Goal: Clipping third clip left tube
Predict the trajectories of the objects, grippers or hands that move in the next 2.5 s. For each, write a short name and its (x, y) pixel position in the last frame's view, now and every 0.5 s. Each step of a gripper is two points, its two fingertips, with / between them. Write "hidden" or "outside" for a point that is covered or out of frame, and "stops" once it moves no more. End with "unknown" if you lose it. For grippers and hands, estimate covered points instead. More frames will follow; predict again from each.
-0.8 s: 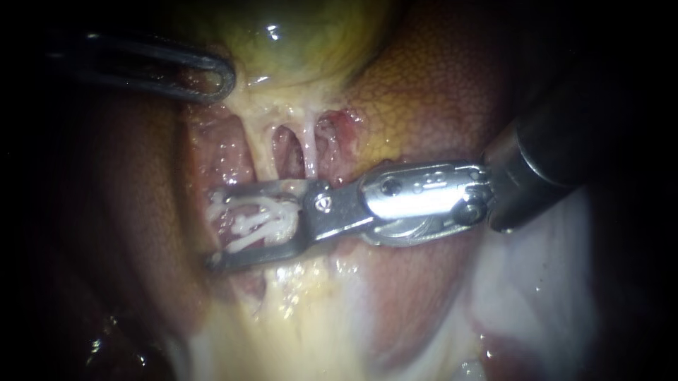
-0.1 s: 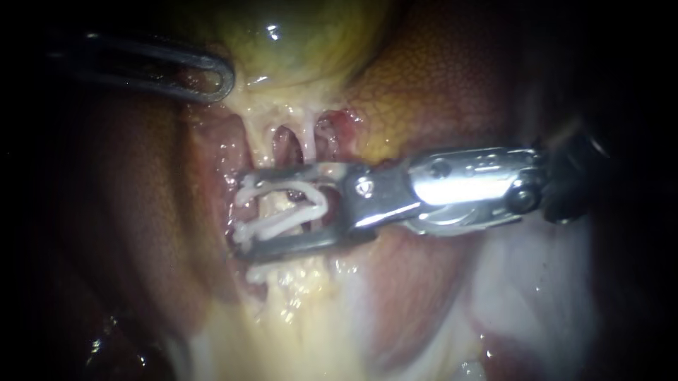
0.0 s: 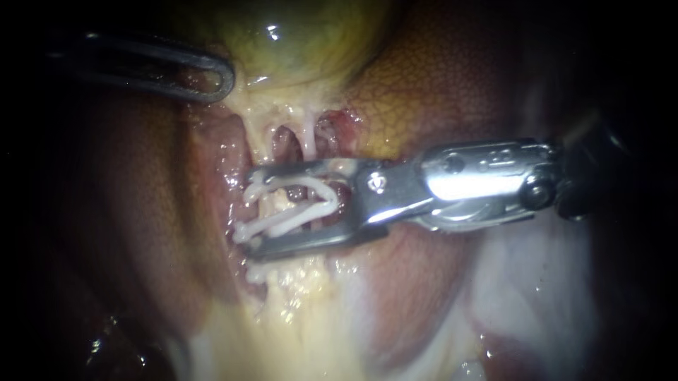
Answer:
white plastic clip: (291, 205) (313, 192) (326, 180) (306, 169) (283, 155) (261, 150)
right gripper: (251, 175)/(246, 251) (275, 163)/(270, 234) (291, 153)/(286, 218) (275, 144)/(264, 205) (242, 132)/(241, 190) (212, 127)/(218, 184)

